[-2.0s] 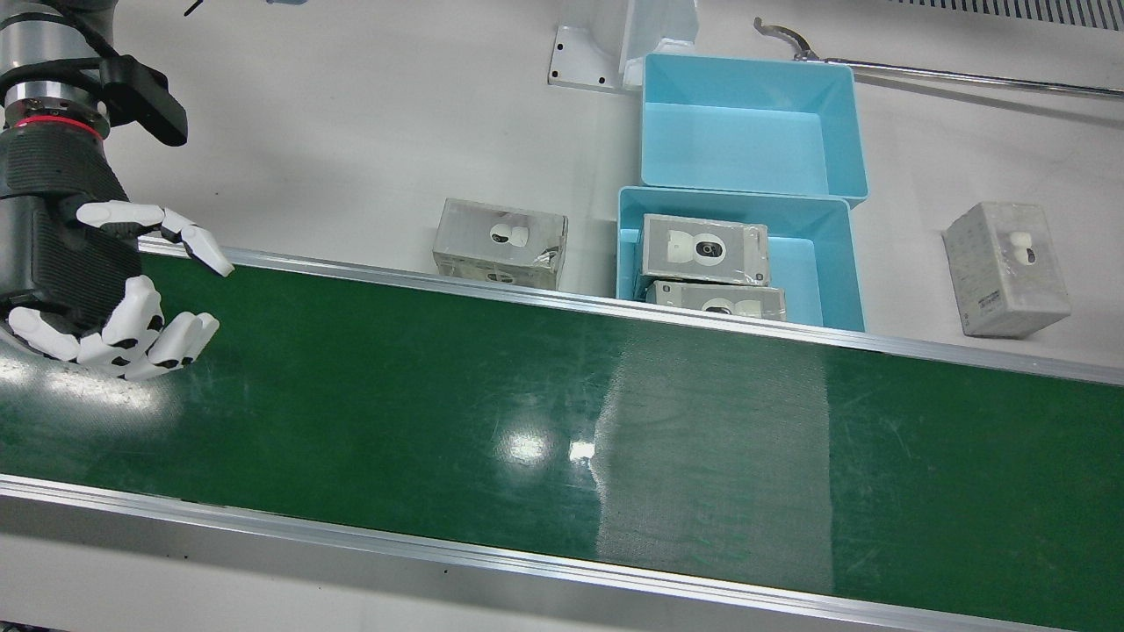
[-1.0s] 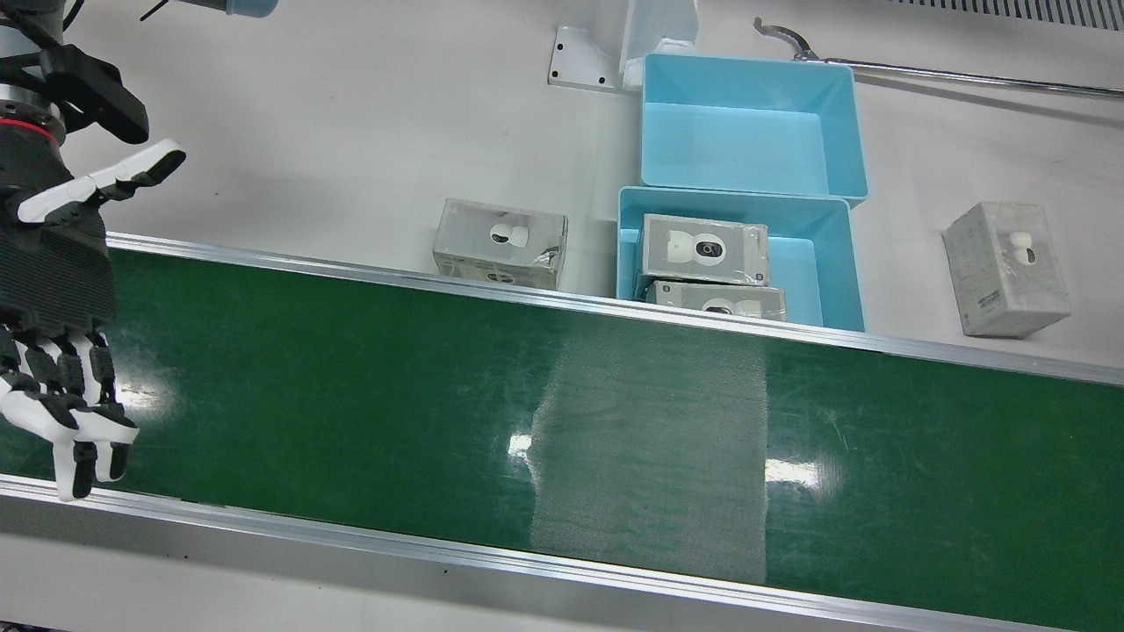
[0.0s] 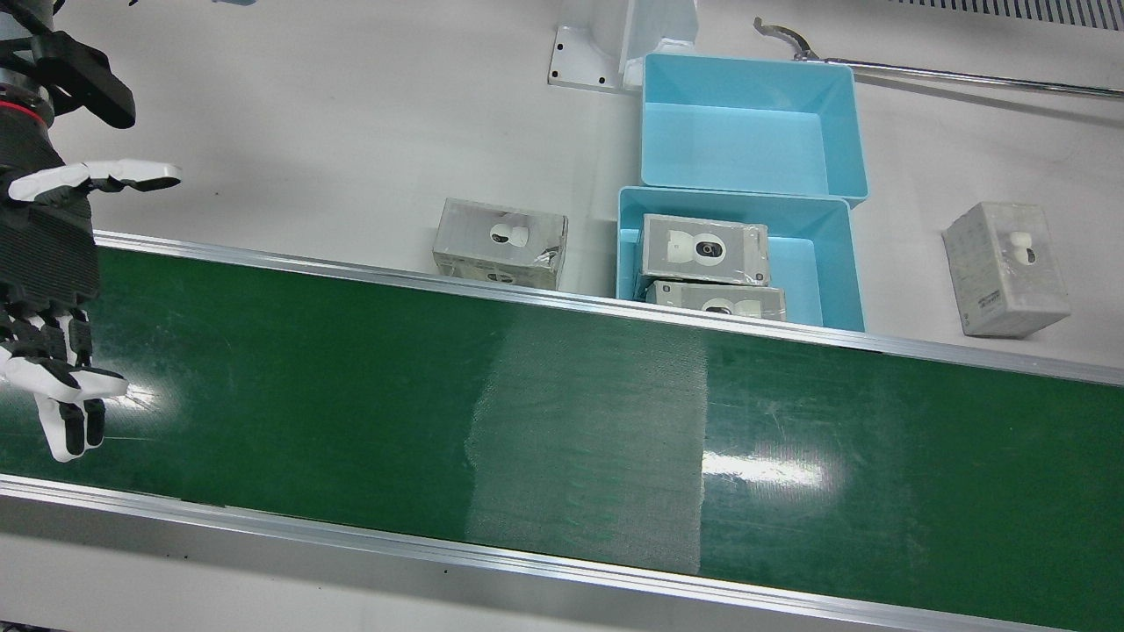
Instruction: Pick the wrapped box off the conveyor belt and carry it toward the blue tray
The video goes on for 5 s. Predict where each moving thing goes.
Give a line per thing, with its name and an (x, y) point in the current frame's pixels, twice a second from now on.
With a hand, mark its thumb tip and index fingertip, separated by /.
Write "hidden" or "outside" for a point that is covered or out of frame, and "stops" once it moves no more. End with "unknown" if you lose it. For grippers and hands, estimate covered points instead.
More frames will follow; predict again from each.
white wrapped box: hidden hidden hidden hidden hidden hidden hidden (1121, 467) (1114, 464) (1106, 459) (1092, 451)
five-fingered robot hand: (179, 177)/(126, 386) (184, 174)/(134, 384) (189, 171)/(141, 381) (194, 169)/(148, 379) (196, 172)/(151, 380) stops

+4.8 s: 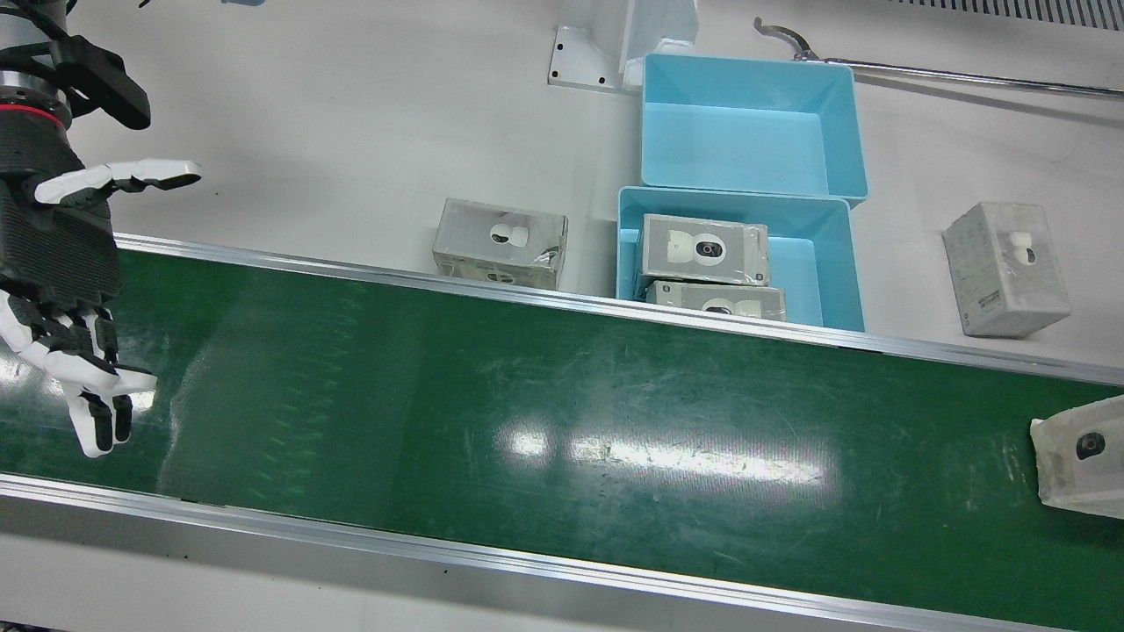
white wrapped box: (1098, 453) (1080, 448) (1063, 442) (1042, 437) (1016, 431) (990, 425) (955, 420) (921, 416) (887, 411) (852, 406) (817, 401)
five-fingered robot hand: (200, 174)/(156, 381) (203, 174)/(162, 382) (206, 175)/(168, 382) (208, 174)/(174, 381) (210, 172)/(178, 378) (212, 169)/(183, 374) (214, 170)/(183, 375) (215, 171)/(184, 375) (219, 177)/(187, 376) (228, 191)/(195, 376) (237, 204)/(204, 376)

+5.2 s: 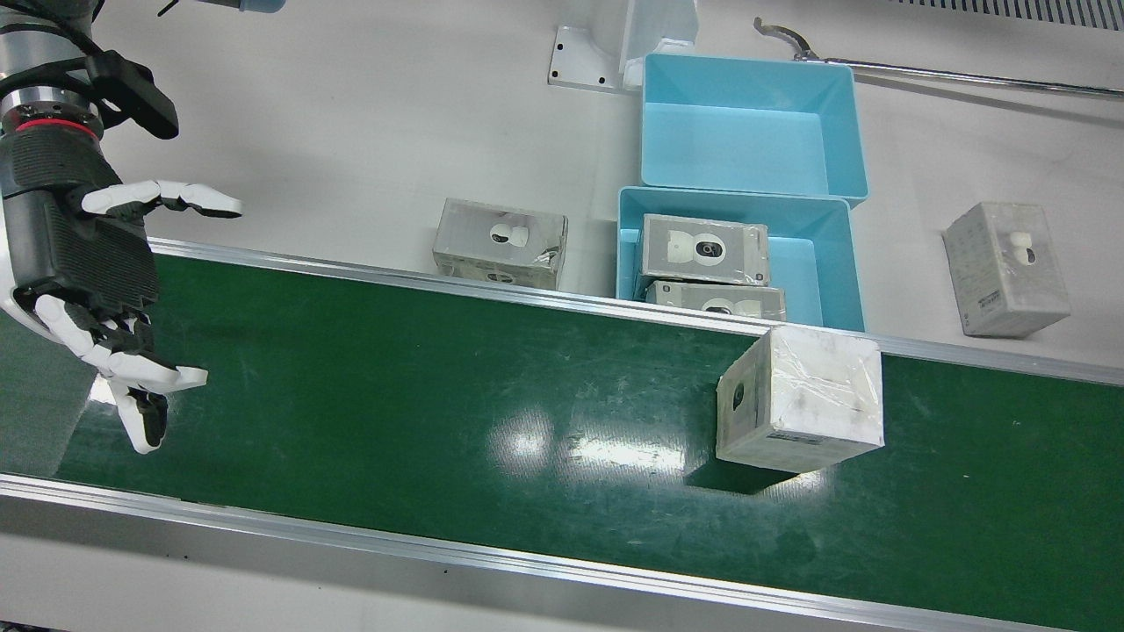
white wrapped box: (801, 399) (764, 393) (728, 388) (694, 383) (661, 379) (628, 374) (589, 369) (551, 364) (513, 359) (482, 354) (518, 307)
five-fingered robot hand: (241, 211)/(207, 376) (297, 212)/(273, 377) (352, 212)/(338, 379) (360, 212)/(346, 377) (367, 212)/(354, 376) (374, 212)/(362, 374) (405, 231)/(393, 392) (437, 251)/(425, 411) (463, 269)/(457, 428) (458, 283)/(496, 434) (500, 241)/(544, 382)

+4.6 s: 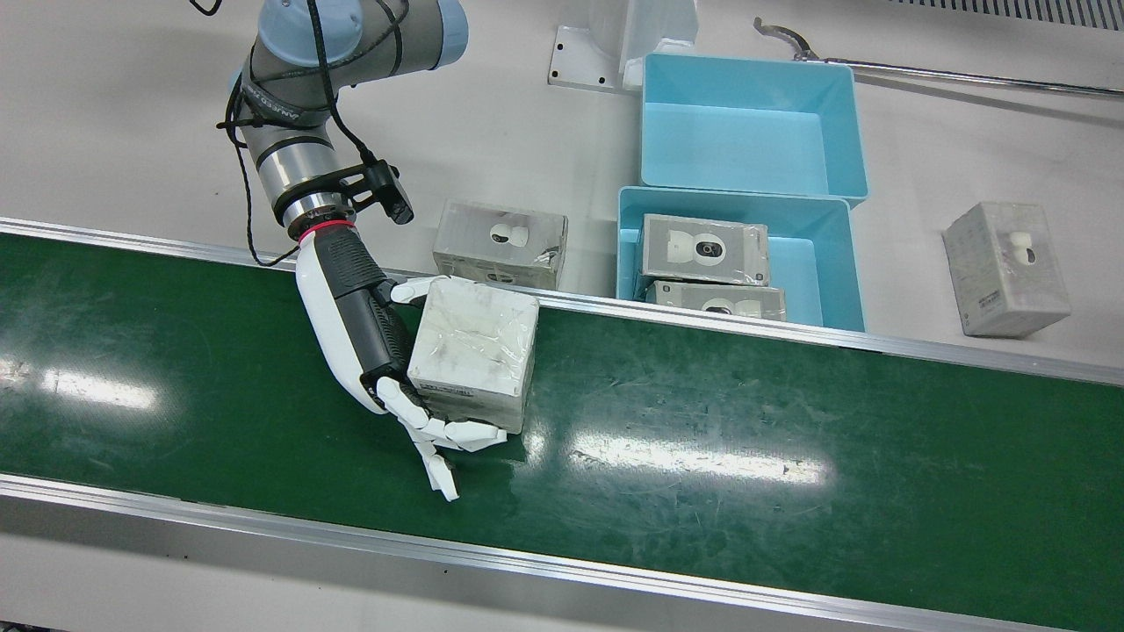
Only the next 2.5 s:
white wrapped box: (474, 353) (532, 291) (591, 229) (649, 168) (698, 183) (748, 199)
five-fingered robot hand: (457, 286)/(506, 435) (515, 226)/(557, 364) (573, 166)/(608, 292) (631, 106)/(660, 221) (674, 98)/(710, 245) (717, 91)/(761, 271)

